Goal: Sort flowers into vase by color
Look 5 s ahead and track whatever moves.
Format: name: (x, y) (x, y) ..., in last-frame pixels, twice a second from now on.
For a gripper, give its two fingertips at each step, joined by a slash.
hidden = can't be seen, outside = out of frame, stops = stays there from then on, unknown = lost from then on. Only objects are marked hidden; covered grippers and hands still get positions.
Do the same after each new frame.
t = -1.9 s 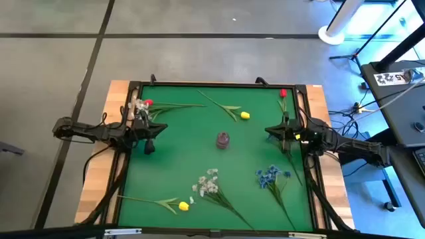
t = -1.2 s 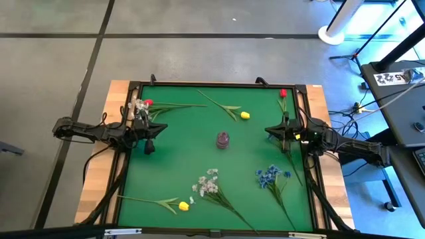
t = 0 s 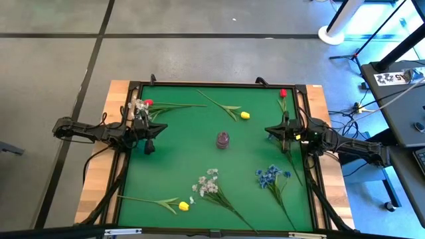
blue flower bunch: (273, 186) (273, 186) (273, 186) (273, 186) (273, 186) (263, 183) (243, 163) (210, 118) (211, 120) (216, 124) (220, 126)
robot's right gripper: (265, 130)/(265, 129) (263, 137)/(263, 137) (255, 167)/(255, 167) (279, 197)/(281, 195) (270, 194)/(280, 185) (268, 192)/(272, 188) (228, 165)/(229, 163) (207, 119)/(208, 117) (209, 120)/(210, 119) (212, 131)/(216, 127) (233, 144)/(239, 133)

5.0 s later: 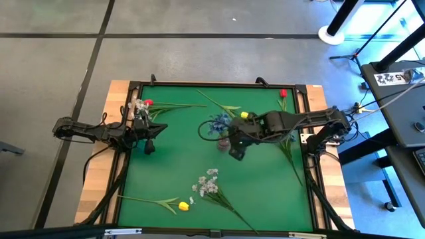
red tulip: (284, 106) (284, 106) (284, 106) (284, 106) (283, 108) (252, 97) (234, 109) (224, 114) (217, 123) stops
blue flower bunch: (286, 145) (286, 145) (286, 145) (286, 145) (286, 145) (268, 151) stops
robot's right gripper: (233, 144)/(239, 133) (262, 128)/(271, 121) (269, 107)/(277, 105) (282, 108)/(288, 108) (280, 116)/(281, 116) (250, 99)/(250, 99) (230, 112)/(230, 112) (221, 117)/(221, 117) (217, 127)/(219, 125) (230, 132)/(235, 119) (249, 131)/(253, 115)

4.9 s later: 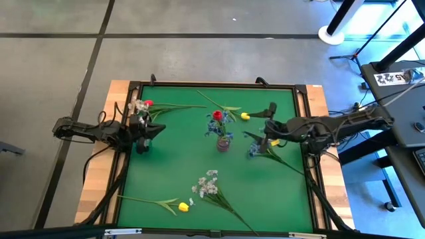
white flower bunch: (150, 110) (150, 110) (150, 110) (150, 110) (151, 111) (155, 118) (159, 125) stops
robot's left gripper: (165, 127)/(165, 127) (172, 106)/(172, 106) (179, 100)/(181, 100) (164, 110)/(169, 109) (161, 105)/(166, 104) (168, 122)/(173, 122) (165, 104)/(170, 105) (158, 101)/(162, 105) (157, 105)/(159, 108) (154, 100)/(156, 103) (156, 102)/(158, 105)
robot's right gripper: (244, 132)/(247, 116) (266, 130)/(270, 114) (269, 132)/(273, 117) (270, 132)/(274, 117) (270, 131)/(275, 116) (270, 133)/(274, 118) (270, 133)/(274, 119) stops

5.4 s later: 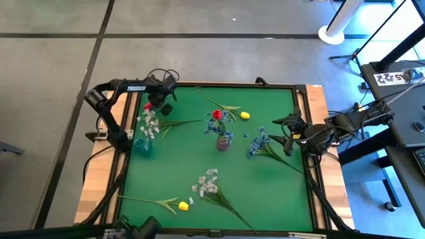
red tulip: (166, 98) (170, 93) (181, 87) (194, 77) (202, 62) (201, 63) (205, 65) (208, 66) (220, 77) (248, 97) (253, 104)
robot's left gripper: (156, 103)/(156, 104) (159, 95)/(159, 95) (177, 83)/(177, 83) (187, 76)/(187, 76) (192, 69)/(192, 69) (193, 71)/(193, 71) (204, 74)/(204, 74) (206, 75)/(206, 75) (192, 63)/(191, 67) (170, 100)/(169, 107) (190, 127)/(188, 134)
robot's right gripper: (268, 136)/(272, 123) (271, 129)/(275, 115) (264, 119)/(270, 104) (239, 97)/(243, 79) (222, 85)/(222, 71) (207, 75)/(202, 67) (214, 63)/(205, 59) (209, 62)/(206, 61) (212, 57)/(212, 57) (236, 96)/(236, 96) (244, 109)/(243, 109)

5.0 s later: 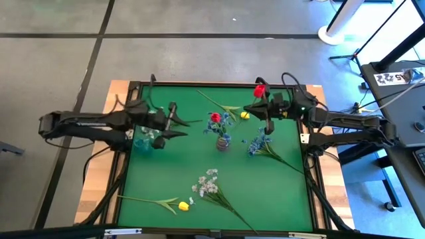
red tulip: (253, 104) (245, 109) (236, 114) (233, 119) (236, 122) stops
blue flower bunch: (267, 151) (267, 151) (267, 151) (267, 151) (267, 151) (267, 151) (267, 151) (268, 150) (270, 149) (264, 152) (258, 157)
robot's left gripper: (190, 127)/(188, 134) (200, 134)/(198, 140) (208, 137)/(207, 143) (210, 135)/(210, 142) (200, 128)/(200, 134) (201, 136)/(202, 142) (204, 154)/(206, 160) (206, 164)/(208, 170) (206, 164)/(208, 170) (207, 162)/(208, 168) (212, 150)/(214, 156)
robot's right gripper: (244, 109)/(243, 109) (240, 113)/(240, 113) (233, 115)/(233, 115) (226, 123)/(226, 120) (237, 128)/(237, 117) (262, 136)/(264, 127) (272, 161)/(274, 154) (271, 157)/(273, 151) (269, 158)/(273, 150) (260, 155)/(260, 154) (259, 165)/(259, 164)

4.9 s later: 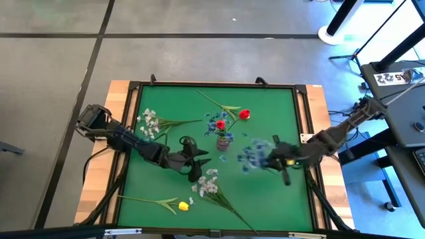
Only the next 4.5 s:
blue flower bunch: (220, 127) (220, 127) (220, 126) (220, 123) (223, 119) (226, 117) stops
red tulip: (221, 128) (221, 128) (221, 127) (221, 123) (225, 119) stops
white flower bunch: (159, 124) (159, 124) (159, 124) (159, 124) (159, 124) (159, 124) (159, 124) (159, 125) (165, 131) (182, 140)
red tulip: (238, 121) (238, 121) (238, 121) (237, 118) (236, 113) stops
blue flower bunch: (258, 158) (262, 154) (243, 143) (233, 132) (227, 128) (224, 131) stops
robot's left gripper: (209, 153)/(211, 159) (216, 147)/(217, 154) (211, 141)/(211, 147) (215, 133)/(215, 140) (209, 133)/(209, 139) (177, 127)/(179, 133) (173, 121)/(175, 126) (171, 118)/(171, 119) (180, 135)/(180, 135) (192, 155)/(192, 155)
robot's right gripper: (257, 164)/(257, 164) (247, 155)/(247, 154) (232, 139)/(232, 139) (228, 132)/(228, 132) (225, 131)/(225, 129) (225, 137)/(228, 125) (226, 144)/(230, 129) (236, 143)/(241, 128) (238, 152)/(241, 136) (223, 170)/(226, 160)

